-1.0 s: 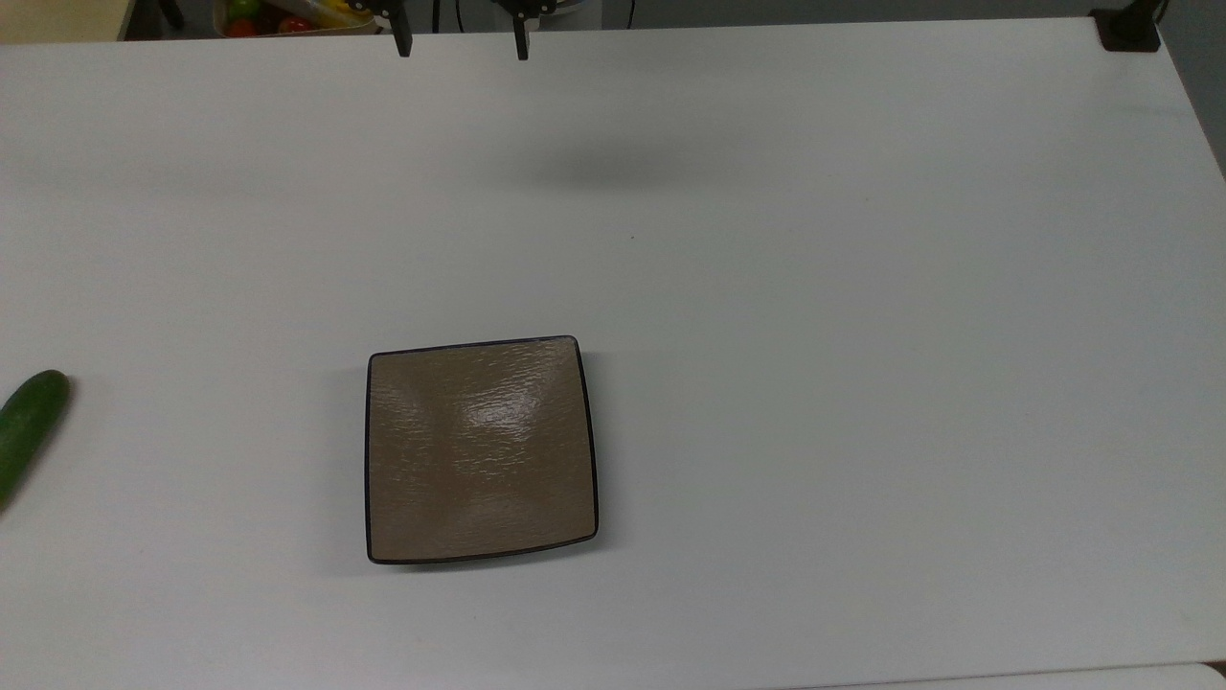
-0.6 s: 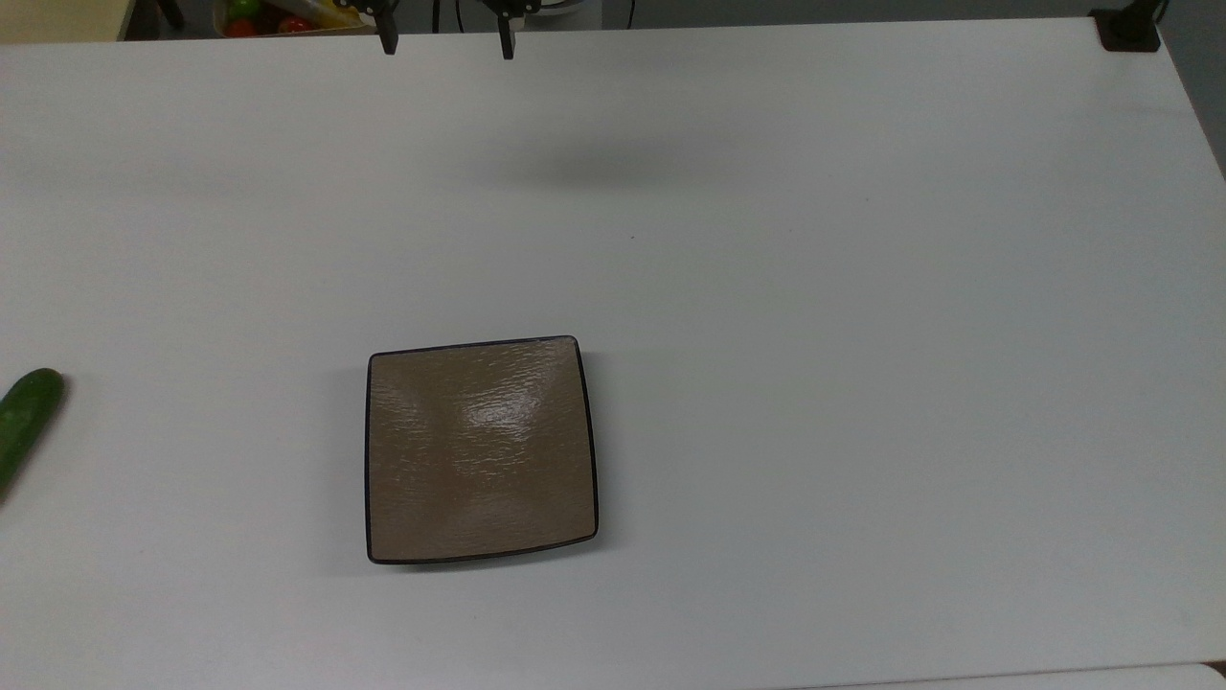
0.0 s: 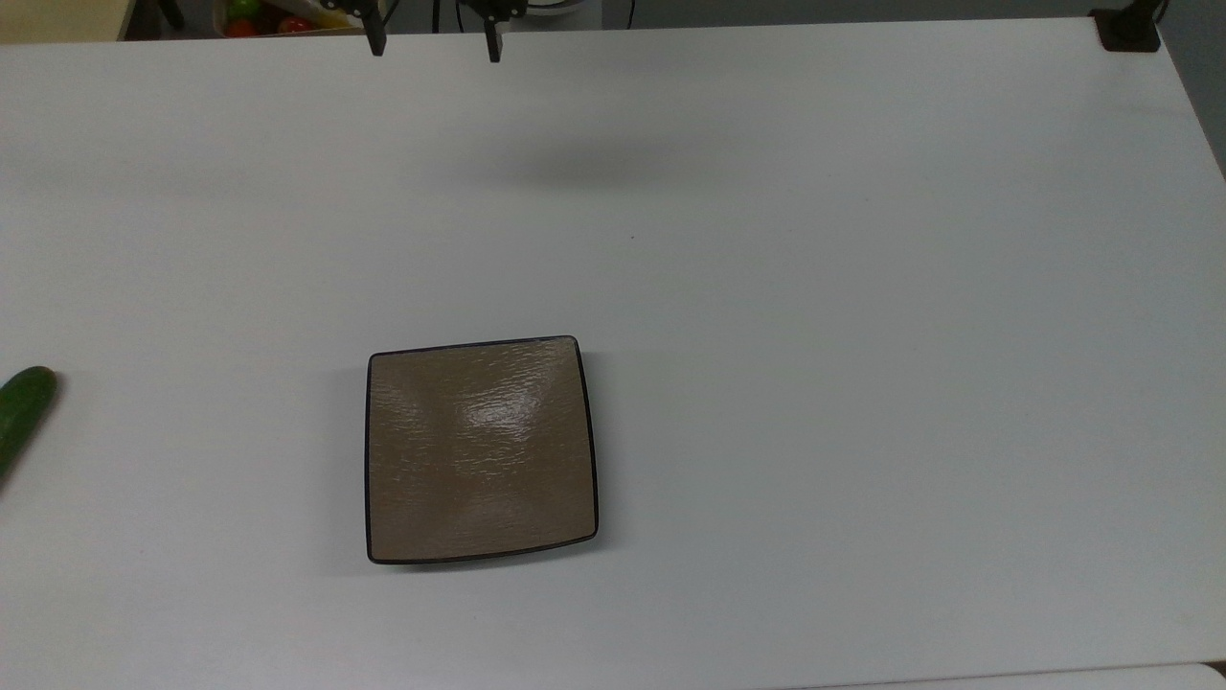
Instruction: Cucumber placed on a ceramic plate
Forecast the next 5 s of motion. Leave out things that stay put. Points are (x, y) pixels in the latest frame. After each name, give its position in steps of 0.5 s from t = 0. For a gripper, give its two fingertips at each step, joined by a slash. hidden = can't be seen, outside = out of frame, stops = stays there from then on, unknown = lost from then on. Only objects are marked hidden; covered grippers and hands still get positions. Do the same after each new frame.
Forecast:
green cucumber: (8, 431) (8, 431) (8, 431) (8, 431) (8, 431) (8, 431) (0, 429) (1, 423) (18, 395) (264, 347) (434, 401)
gripper: (382, 50)/(487, 55) (229, 122)/(327, 144) (32, 212)/(118, 252) outside/(22, 353) outside/(31, 421) outside/(47, 430) outside/(33, 429) outside/(19, 427) (19, 348)/(63, 365) (254, 298)/(305, 305) (414, 359)/(462, 362)

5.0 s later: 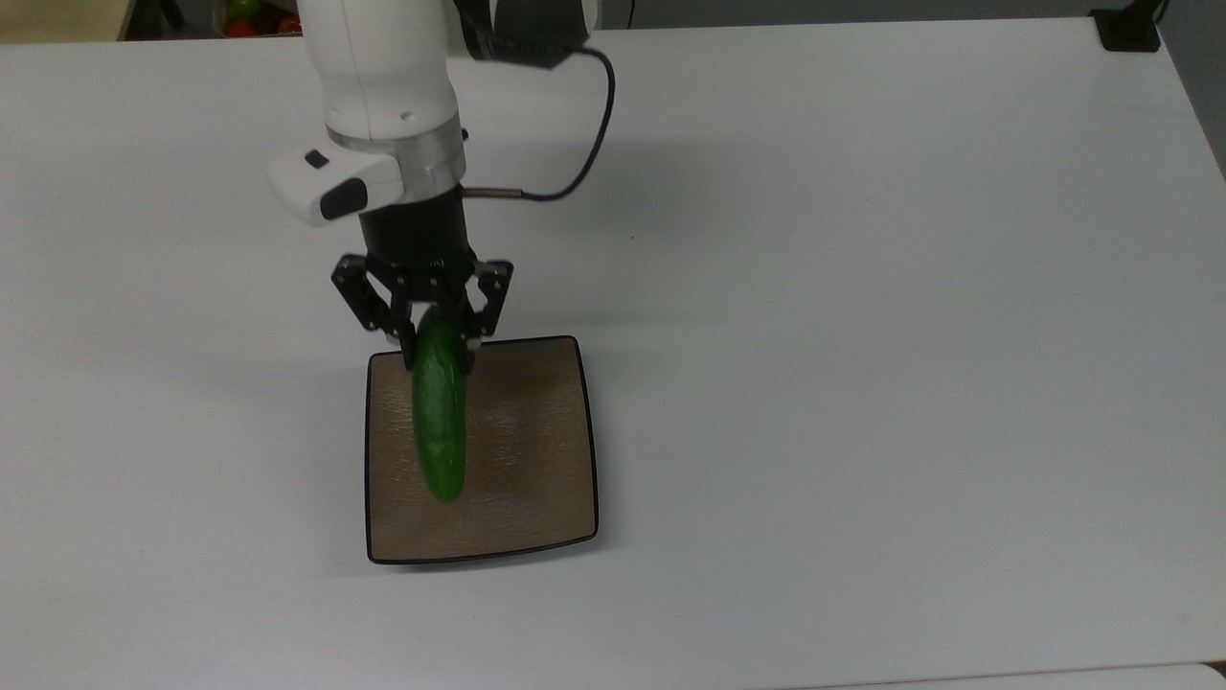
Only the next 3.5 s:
green cucumber: (441, 402) (481, 462) (483, 468) (474, 462) (459, 462) stops
gripper: (414, 363)/(462, 365) (461, 429)/(506, 430) (465, 436)/(508, 438) (451, 430)/(523, 434) (431, 407)/(525, 411) (401, 148)/(507, 149) outside (455, 5)/outside

